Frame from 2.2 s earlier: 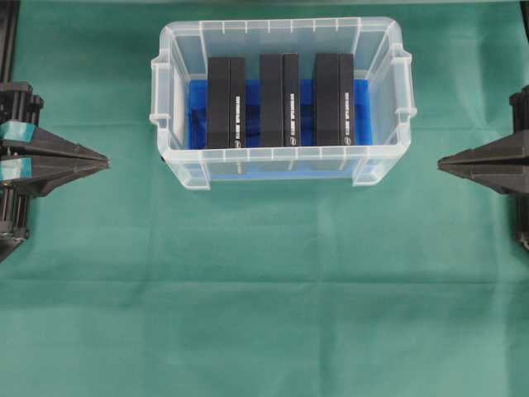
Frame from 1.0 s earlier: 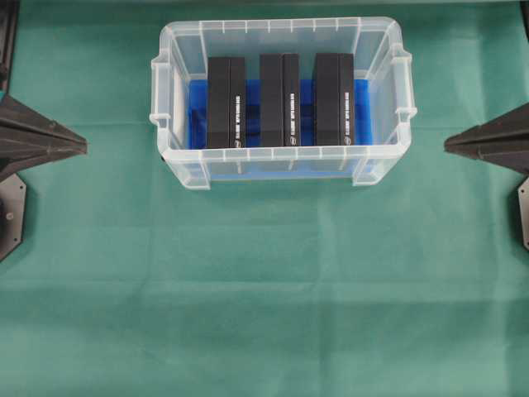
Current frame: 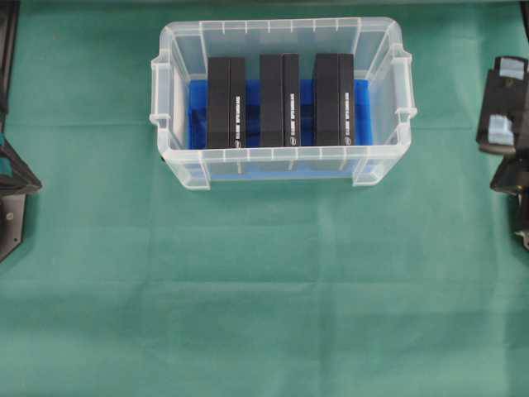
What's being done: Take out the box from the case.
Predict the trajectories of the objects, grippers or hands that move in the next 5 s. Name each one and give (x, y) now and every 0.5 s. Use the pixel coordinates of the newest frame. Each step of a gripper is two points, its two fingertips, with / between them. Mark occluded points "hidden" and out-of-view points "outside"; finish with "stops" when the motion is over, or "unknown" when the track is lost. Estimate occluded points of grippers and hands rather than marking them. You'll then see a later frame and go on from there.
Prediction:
left gripper: (41, 184)/(40, 189) (35, 179)/(32, 184) (32, 163)/(31, 168) (37, 123)/(36, 128) (52, 86)/(52, 91) (58, 89)/(57, 94) (64, 92)/(63, 97) (69, 94)/(68, 99) (69, 94)/(68, 99) (68, 95)/(67, 100) (61, 97)/(60, 102)
right gripper: (490, 184)/(491, 189) (493, 187)/(495, 192) (486, 161)/(488, 167) (478, 126)/(480, 132) (473, 86)/(475, 92) (469, 88)/(472, 93) (466, 90)/(470, 95) (450, 91)/(460, 95) (378, 89)/(414, 90) (309, 90)/(367, 88) (254, 100)/(315, 99)

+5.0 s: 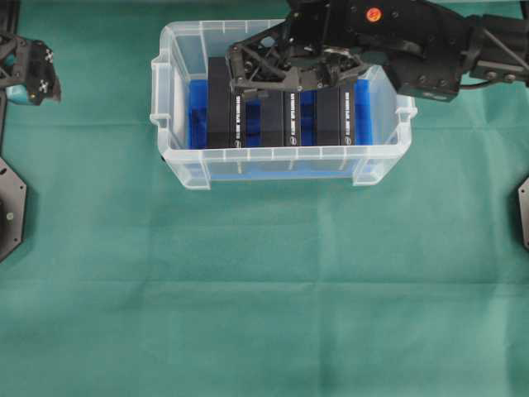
black cardboard box: (279, 109) (279, 109) (279, 109) (279, 109) (279, 109) (279, 109) (279, 109) (280, 109) (280, 109) (281, 108) (284, 94)
right gripper: (251, 101)/(312, 99) (250, 103)/(312, 101) (250, 105)/(311, 102) (250, 107)/(311, 104) (251, 111)/(310, 109) (253, 115)/(309, 114) (253, 119)/(307, 117) (254, 120)/(305, 117) (257, 118)/(303, 116) (260, 116)/(300, 114) (261, 100)/(304, 98)

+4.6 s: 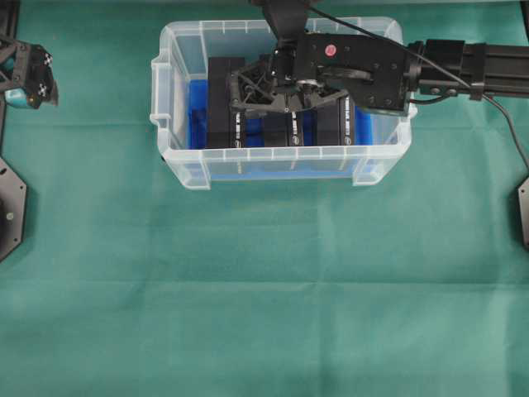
black cardboard box: (281, 108) (284, 92) (287, 75) (292, 54) (293, 48) (293, 47) (293, 46) (293, 48) (294, 64) (295, 121) (296, 193)
right gripper: (260, 116)/(300, 114) (261, 96)/(304, 95) (261, 77)/(308, 75) (264, 55)/(315, 53) (265, 49)/(317, 48) (264, 48)/(317, 46) (264, 47)/(317, 45) (264, 49)/(317, 48) (265, 64)/(317, 62) (265, 119)/(319, 117) (265, 191)/(320, 189)

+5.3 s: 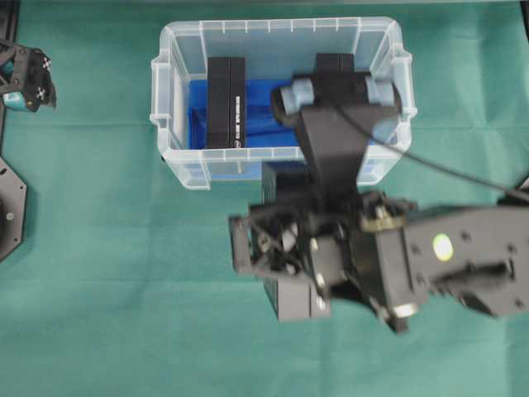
black cardboard box: (296, 241) (295, 258) (294, 274) (291, 287) (289, 288) (289, 295) (287, 292) (287, 285) stops
right gripper: (264, 240)/(321, 238) (264, 259)/(320, 257) (265, 275)/(317, 272) (264, 285)/(312, 282) (264, 282)/(309, 280) (264, 286)/(310, 284) (259, 285)/(312, 282) (253, 284)/(317, 280) (250, 282)/(317, 278) (254, 266)/(323, 262) (252, 258)/(326, 254)

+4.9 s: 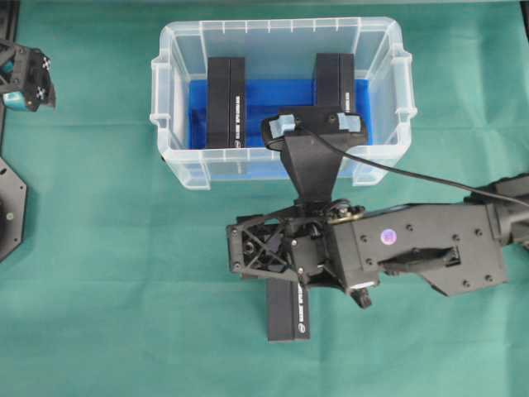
left gripper: (55, 102)/(54, 107) (55, 102)/(54, 107) (54, 101)/(53, 106) (54, 101)/(53, 106) (54, 101)/(53, 106) (55, 101)/(54, 106) (55, 101)/(55, 106) (57, 102)/(56, 107) (68, 100)/(79, 104) (89, 92)/(133, 94) (110, 84)/(187, 84)
right gripper: (248, 258)/(324, 254) (265, 257)/(334, 254) (360, 241)/(412, 238) (456, 225)/(490, 221) (492, 199)/(515, 197) (491, 126)/(506, 124) (484, 88)/(493, 87) (479, 81)/(487, 82) (478, 81)/(486, 81) (475, 80)/(483, 80) (473, 79)/(481, 79)

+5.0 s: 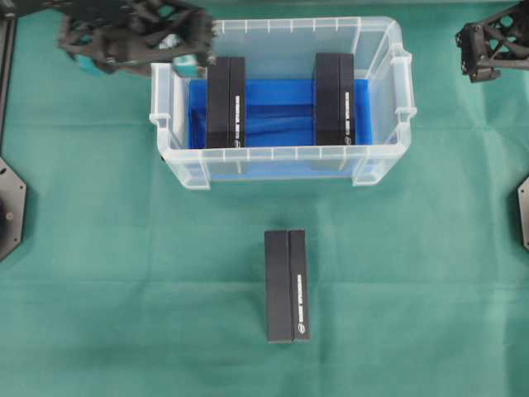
left gripper: (110, 84)/(187, 84) (160, 91)/(237, 95) (161, 93)/(237, 97) (161, 94)/(238, 99) (162, 101)/(237, 104) (170, 109)/(241, 113) (178, 114)/(247, 117) (183, 115)/(250, 118) (185, 117)/(251, 119) (191, 119)/(250, 121) (198, 121)/(247, 122)
right gripper: (473, 79)/(481, 79) (473, 80)/(481, 81) (472, 79)/(480, 80) (472, 79)/(480, 80) (472, 79)/(480, 80) (472, 79)/(480, 80) (472, 80)/(480, 81) (471, 82)/(479, 83) (470, 83)/(479, 84) (470, 86)/(478, 87) (469, 90)/(477, 90)

